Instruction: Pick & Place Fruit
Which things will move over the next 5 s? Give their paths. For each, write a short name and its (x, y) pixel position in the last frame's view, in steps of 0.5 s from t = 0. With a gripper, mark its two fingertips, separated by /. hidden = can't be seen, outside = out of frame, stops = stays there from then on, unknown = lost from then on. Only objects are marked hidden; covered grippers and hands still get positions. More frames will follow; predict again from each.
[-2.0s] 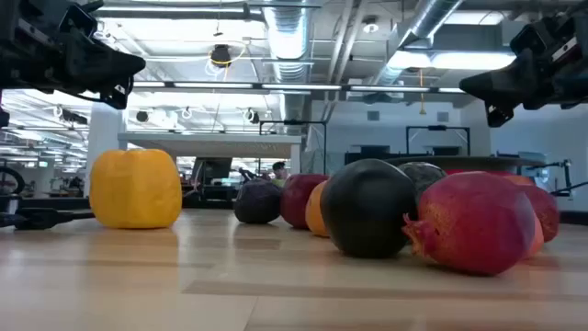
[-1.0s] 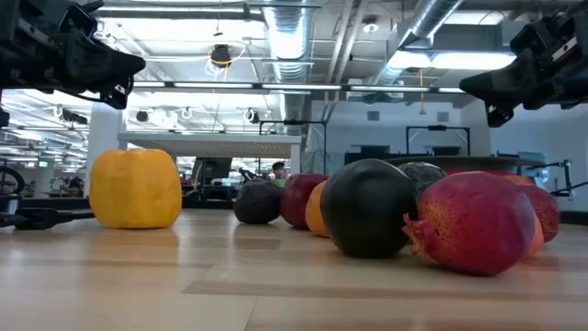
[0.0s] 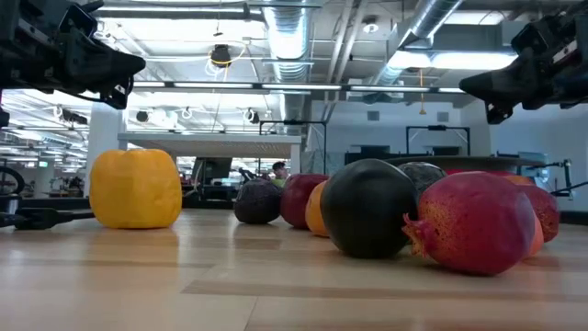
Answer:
red collapsible colander: (461, 187) (461, 187) (461, 187) (461, 187) (461, 187) (434, 160) (363, 99) (295, 66) (286, 79) (269, 74) (228, 68)
robot's left gripper: (143, 66)/(143, 66) (143, 63)/(143, 62) (153, 46)/(153, 45) (162, 61)/(162, 61) (172, 83)/(172, 83) (199, 74)/(199, 74) (244, 37)/(251, 32) (259, 27)/(276, 26) (261, 47)/(268, 48) (254, 36)/(255, 36) (207, 45)/(208, 44)
robot's right gripper: (459, 89)/(459, 89) (469, 10)/(469, 10) (426, 51)/(426, 51) (406, 130)/(409, 132) (433, 190)/(431, 194) (427, 169)/(427, 169) (375, 91)/(375, 92) (314, 77)/(314, 77) (309, 83)/(309, 83) (312, 62)/(318, 66) (344, 96)/(352, 101)

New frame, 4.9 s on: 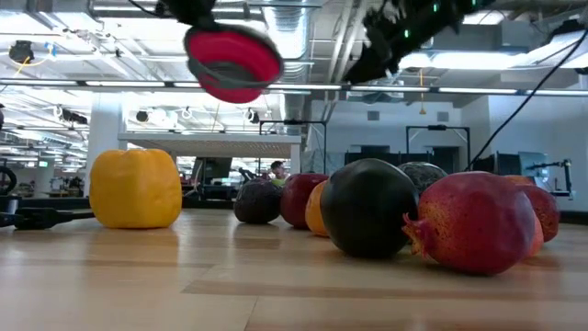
red collapsible colander: (234, 63) (202, 91) (195, 107) (193, 110) stops
black kitchen utensil: (39, 219) (39, 219) (39, 219) (39, 219) (39, 219) (39, 219) (39, 219) (40, 219) (41, 219) (73, 189) (148, 116)
robot's left gripper: (216, 34)/(216, 33) (186, 86)/(187, 85) (180, 108)/(181, 108) (178, 114)/(180, 113) (175, 103)/(186, 98) (194, 20)/(191, 9) (195, 45)/(180, 35) (13, 151)/outside outside outside (82, 41)/(84, 25)
robot's right gripper: (344, 82)/(351, 87) (331, 116)/(339, 122) (327, 116)/(333, 121) (327, 116)/(333, 121) (326, 110)/(333, 116) (335, 102)/(334, 113) (300, 123)/(295, 138) (299, 81)/(288, 100) (300, 66)/(286, 87) (302, 83)/(294, 98) (305, 119)/(301, 131)

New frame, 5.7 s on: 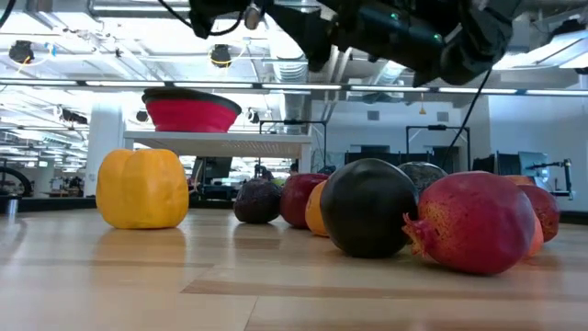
black kitchen utensil: (254, 13) (260, 15) (275, 32) (286, 67) (272, 106) (267, 118) (268, 122) (270, 127) (268, 131) stops
robot's left gripper: outside (274, 0)/outside (241, 42)/(241, 22) (198, 24)/(204, 10) (196, 25)/(199, 13) stops
robot's right gripper: outside/(266, 8) outside (273, 9)/(274, 18) (275, 84)/(281, 90) (265, 110)/(272, 115) (262, 123)/(270, 128) (265, 126)/(273, 131) (265, 125)/(273, 131) (257, 138)/(265, 143) (254, 136)/(263, 141) (256, 124)/(273, 134)

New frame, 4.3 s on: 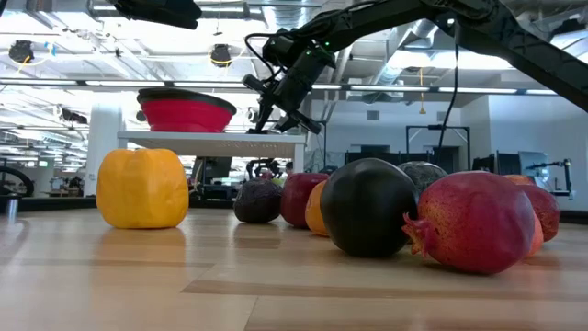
yellow bell pepper: (142, 188) (142, 188) (142, 188) (142, 188) (142, 188) (146, 188) (157, 177) (206, 101) (234, 38) (206, 79) (188, 108)
robot's left gripper: (197, 25)/(200, 16) (197, 25)/(200, 16) (182, 6)/outside outside (168, 111)/(137, 102) (162, 166)/(138, 167) (170, 174)/(156, 175) (239, 38)/(233, 4) (225, 37)/(239, 34) (183, 100)/(200, 102) (193, 117)/(211, 120)
robot's right gripper: (256, 136)/(264, 142) (251, 133)/(265, 142) (298, 82)/(310, 84) (350, 83)/(354, 84) (365, 90)/(369, 96) (348, 114)/(352, 116) (345, 107)/(349, 110) (344, 103)/(347, 106) (340, 93)/(344, 97) stops

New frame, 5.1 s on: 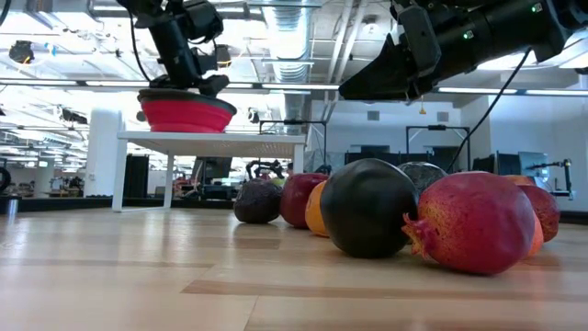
dark purple avocado: (257, 201) (257, 201) (257, 201) (257, 201) (259, 201) (258, 141) (258, 72) (247, 31) (209, 64) (182, 88) hidden
dark red apple: (306, 201) (306, 201) (306, 201) (306, 201) (312, 199) (316, 199) (320, 199) stops
robot's left gripper: (192, 119)/(212, 122) (191, 88)/(213, 87) (236, 30)/(237, 12) (255, 145)/(263, 150) (274, 174)/(290, 177) (262, 199)/(272, 206) (261, 195)/(266, 197) outside (191, 58)/(204, 57) (178, 103)/(191, 104) (176, 109)/(194, 112)
robot's right gripper: (340, 92)/(344, 96) (340, 92)/(344, 96) (384, 112)/(384, 113) (393, 131)/(391, 132) (381, 144)/(377, 148) (378, 138)/(373, 143) (366, 119)/(362, 126) (355, 96)/(351, 105) (348, 87)/(346, 98) stops

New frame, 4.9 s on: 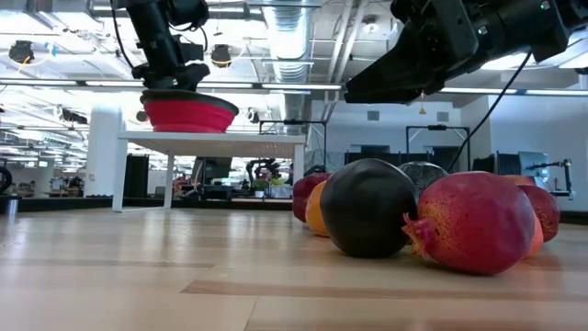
dark red apple: (322, 200) (322, 200) (322, 200) (322, 200) (322, 200) (313, 201) (290, 173) (284, 116) (283, 106) (316, 76) (342, 33)
robot's left gripper: (177, 110)/(193, 113) (176, 87)/(196, 83) (251, 15)/outside (298, 134)/(325, 113) (308, 188)/(341, 172) (309, 205)/(341, 191) (274, 172)/(290, 162) (276, 115)/(287, 88) (275, 116)/(286, 87) (283, 65)/(276, 19) outside
robot's right gripper: (347, 89)/(345, 100) (346, 90)/(345, 100) (333, 125)/(337, 129) (412, 102)/(415, 102) (416, 109)/(419, 106) (414, 115)/(419, 111) (410, 109)/(415, 108) (330, 121)/(320, 132) (285, 99)/(267, 123) (317, 104)/(294, 126) (364, 14)/(326, 46)

